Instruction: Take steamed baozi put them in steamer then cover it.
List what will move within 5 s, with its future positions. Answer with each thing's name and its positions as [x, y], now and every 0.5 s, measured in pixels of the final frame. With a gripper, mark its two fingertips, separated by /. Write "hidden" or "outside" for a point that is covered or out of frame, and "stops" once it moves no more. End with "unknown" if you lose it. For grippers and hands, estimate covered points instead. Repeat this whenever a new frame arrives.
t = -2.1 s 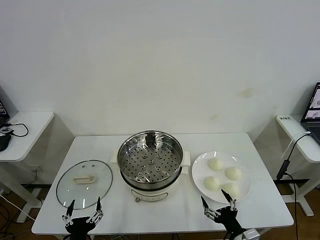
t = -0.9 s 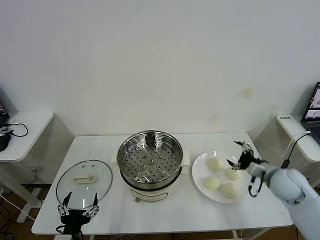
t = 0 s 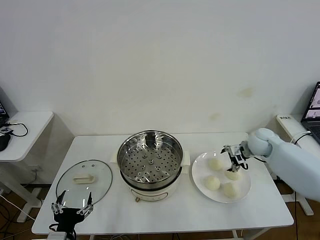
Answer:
white baozi: [215, 164] [215, 164] [215, 164] [215, 160] [214, 147] [194, 125] [169, 129] [150, 139] [150, 144] stops
robot's left gripper: [65, 192]/[90, 193] [63, 191]/[89, 192] [63, 191]/[88, 192] [64, 190]/[90, 192] [67, 189]/[92, 191] [65, 187]/[90, 189] [62, 186]/[87, 188] [61, 187]/[86, 189] [61, 187]/[86, 189] [61, 187]/[86, 189] [63, 184]/[88, 186]
robot's right gripper: [220, 155]/[225, 171] [216, 155]/[221, 171] [215, 157]/[219, 171] [216, 158]/[219, 169] [212, 136]/[215, 149] [183, 114]/[187, 127] [151, 125]/[159, 137] [145, 136]/[156, 144] [145, 142]/[157, 148] [144, 138]/[159, 147] [156, 126]/[169, 140]

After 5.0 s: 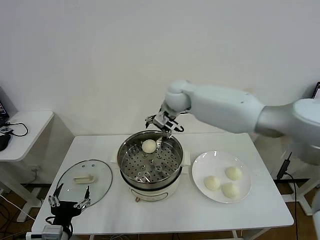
white baozi: [212, 183] [212, 183] [212, 183] [212, 183] [212, 183] [212, 183] [214, 176] [204, 158] [177, 137] [153, 144] [134, 156]
robot's left gripper: [63, 184]/[88, 186] [64, 181]/[89, 184] [63, 180]/[88, 183] [62, 182]/[87, 185] [63, 183]/[88, 185] [63, 183]/[87, 186] [63, 181]/[88, 184] [64, 178]/[89, 181] [60, 176]/[85, 179] [56, 175]/[82, 177] [55, 174]/[81, 176]
robot's right gripper: [156, 126]/[169, 140] [200, 134]/[209, 151] [217, 154]/[225, 172] [215, 168]/[222, 185] [211, 175]/[218, 191] [210, 177]/[216, 191] [212, 169]/[217, 182] [207, 141]/[212, 155] [171, 126]/[175, 141] [141, 141]/[143, 156] [134, 151]/[137, 166]

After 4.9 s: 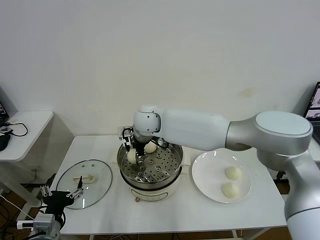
white baozi: [230, 190] [230, 190] [230, 190] [230, 190] [230, 190] [230, 190] [230, 190] [230, 189] [229, 180] [228, 161] [195, 136]
robot's left gripper: [55, 174]/[81, 177] [56, 174]/[81, 176] [56, 173]/[82, 175] [62, 175]/[88, 178] [64, 179]/[89, 182] [64, 181]/[90, 184] [63, 180]/[88, 183] [64, 180]/[88, 183] [63, 180]/[88, 182] [63, 177]/[88, 180] [59, 176]/[84, 179]
robot's right gripper: [135, 150]/[137, 165] [135, 149]/[138, 167] [150, 135]/[156, 153] [200, 139]/[206, 157] [229, 163]/[238, 183] [234, 179]/[243, 198] [230, 180]/[238, 198] [226, 182]/[232, 196] [229, 179]/[234, 193] [223, 150]/[228, 163] [189, 125]/[194, 139]

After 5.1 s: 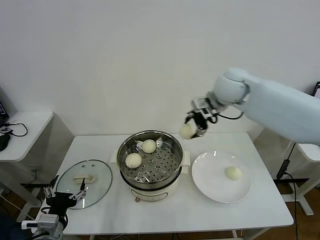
white baozi: [188, 131] [156, 146] [152, 165] [150, 173] stops
robot's left gripper: [58, 176]/[83, 179] [53, 178]/[79, 180] [53, 179]/[79, 180] [52, 179]/[78, 180] [51, 177]/[77, 178] [55, 173]/[81, 176] [59, 174]/[84, 177] stops
robot's right gripper: [179, 125]/[185, 139] [150, 144]/[160, 157] [145, 163]/[159, 173] [142, 168]/[159, 178] [147, 151]/[164, 163] [188, 138]/[200, 156] [227, 152]/[234, 171] [241, 162]/[247, 180] [236, 165]/[241, 182] [231, 167]/[235, 181] [234, 166]/[237, 178]

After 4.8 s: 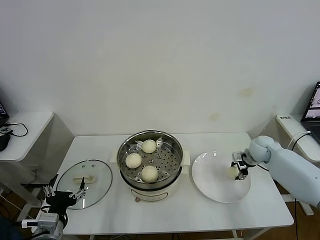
white baozi: [233, 173] [236, 166] [212, 142] [181, 137] [166, 143] [166, 150] [166, 157] stops
robot's left gripper: [58, 175]/[83, 178] [57, 173]/[83, 176] [58, 171]/[83, 175] [56, 171]/[81, 174] [55, 171]/[80, 173] [56, 171]/[81, 173] [56, 171]/[81, 173] [56, 170]/[82, 173] [57, 170]/[82, 172] [60, 171]/[85, 174] [57, 167]/[80, 172]
robot's right gripper: [233, 167]/[236, 179] [234, 159]/[237, 172] [212, 133]/[215, 146] [175, 129]/[177, 143] [162, 140]/[164, 154] [165, 147]/[166, 160] [165, 151]/[167, 164] [164, 146]/[166, 164] [166, 134]/[167, 153] [172, 117]/[164, 136] [210, 114]/[191, 124]

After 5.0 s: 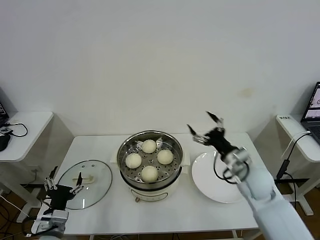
glass lid with cream handle: [84, 184] [84, 184] [84, 184] [84, 184] [84, 184] [82, 183] [75, 179] [66, 171] [79, 160] [112, 152] [135, 149]
robot's left gripper: [57, 167]/[80, 172] [71, 170]/[80, 182] [78, 170]/[80, 183] [79, 164]/[81, 176] [81, 161]/[83, 173] [81, 165]/[82, 170] [77, 161]/[77, 162] [55, 153]/[55, 154] [74, 138]/[74, 140] [108, 131]/[109, 132] [136, 128]/[136, 129]
robot's right gripper: [210, 114]/[191, 124] [261, 150]/[239, 152] [275, 167]/[252, 167] [278, 175]/[255, 174] [277, 178]/[254, 177] [274, 178]/[251, 177] [268, 175]/[245, 175] [261, 174]/[239, 176] [258, 176]/[236, 178] [250, 181]/[229, 184] [246, 184]/[225, 187]

